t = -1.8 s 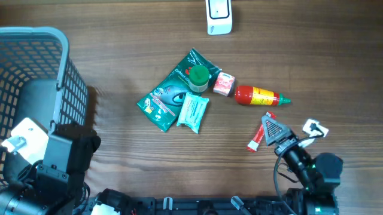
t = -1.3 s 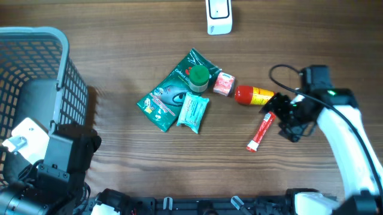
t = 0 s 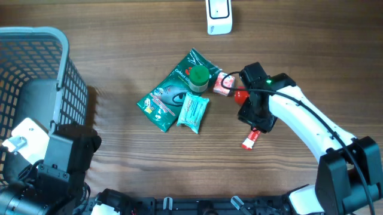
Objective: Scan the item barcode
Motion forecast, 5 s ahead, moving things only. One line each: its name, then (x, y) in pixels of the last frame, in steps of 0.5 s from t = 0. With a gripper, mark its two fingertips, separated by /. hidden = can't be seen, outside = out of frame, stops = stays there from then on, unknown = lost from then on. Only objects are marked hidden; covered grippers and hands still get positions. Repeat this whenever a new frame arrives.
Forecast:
red stick sachet: (256, 130) (253, 127) (228, 124) (203, 121) (228, 44) (235, 9) (235, 2) hidden hidden hidden hidden
robot's right gripper: (247, 122)/(258, 128) (250, 131)/(250, 132) (231, 125)/(231, 125) (210, 133)/(210, 132) (232, 39)/(232, 39) (244, 7)/(244, 6) outside outside outside (350, 60)/(354, 88) (268, 85)/(277, 112)

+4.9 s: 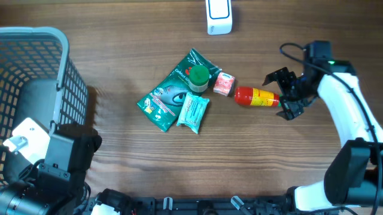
red sauce bottle with green nozzle: (260, 97) (263, 99) (269, 97) (280, 87) hidden hidden hidden hidden (237, 87) (238, 92) (239, 96)
robot's right gripper: (266, 86)/(278, 113) (263, 92)/(268, 111) (283, 75)/(290, 85) (277, 75)/(288, 83) (265, 64)/(275, 72) (229, 74)/(243, 70) (231, 83)/(262, 76) (241, 69)/(244, 98) (239, 76)/(245, 92) (234, 71)/(262, 75) (274, 65)/(290, 91)

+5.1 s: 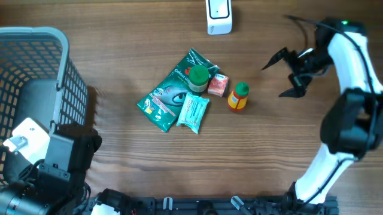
red sauce bottle with green nozzle: (239, 97) (238, 104) (237, 110) (241, 112) (247, 112) (249, 112) (236, 107) (228, 85) (228, 73) (229, 45) (230, 17)
robot's right gripper: (262, 71)/(278, 95) (225, 92)/(244, 110) (226, 103)/(236, 117) (242, 101)/(254, 115) (253, 88)/(266, 101) (256, 103)/(267, 114) (224, 94)/(228, 97) (224, 72)/(221, 77) (222, 61)/(226, 67) (244, 13)/(251, 26) outside/(236, 6)

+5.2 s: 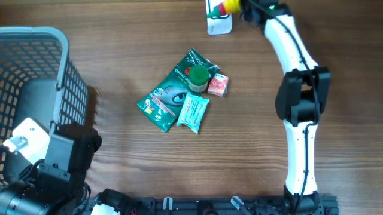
red sauce bottle with green nozzle: (230, 6) (326, 65) (382, 100) stops
small jar with green lid: (199, 78) (199, 78) (199, 78) (199, 78) (199, 78) (220, 82) (248, 89) (254, 91) stops
robot's right gripper: outside/(244, 4) outside outside (236, 44)/(264, 60) (185, 71)/(211, 76) (205, 79)/(222, 78) (244, 84)/(265, 85) (240, 72)/(269, 66) (241, 95)/(260, 82) (243, 87)/(270, 94) (245, 88)/(273, 83)

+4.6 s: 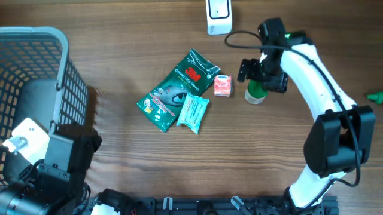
small jar with green lid: (257, 91) (257, 91) (254, 93) (229, 116) (210, 94) (204, 31) hidden hidden (372, 70) (368, 80) (368, 79)
robot's right gripper: (242, 81)/(270, 89) (243, 92)/(270, 86) (247, 97)/(263, 94) (215, 116)/(232, 122) (193, 142)/(212, 144) (192, 39)/(208, 36) outside outside (367, 78)/(382, 90) (376, 54)/outside (228, 56)/(245, 72)

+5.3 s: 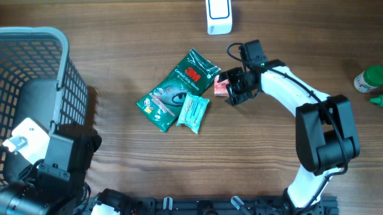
small pink tissue pack: (223, 86) (219, 92) (221, 112) (239, 119) (250, 37) (237, 12) (218, 7) hidden hidden hidden hidden
robot's right gripper: (219, 83)/(226, 99) (225, 94)/(226, 95) (228, 118)/(229, 119) (241, 128)/(241, 129) (269, 35)/(270, 35) (218, 7)/(218, 7) (225, 4)/(226, 4) outside outside (272, 40)/(288, 57) (195, 113)/(212, 120)

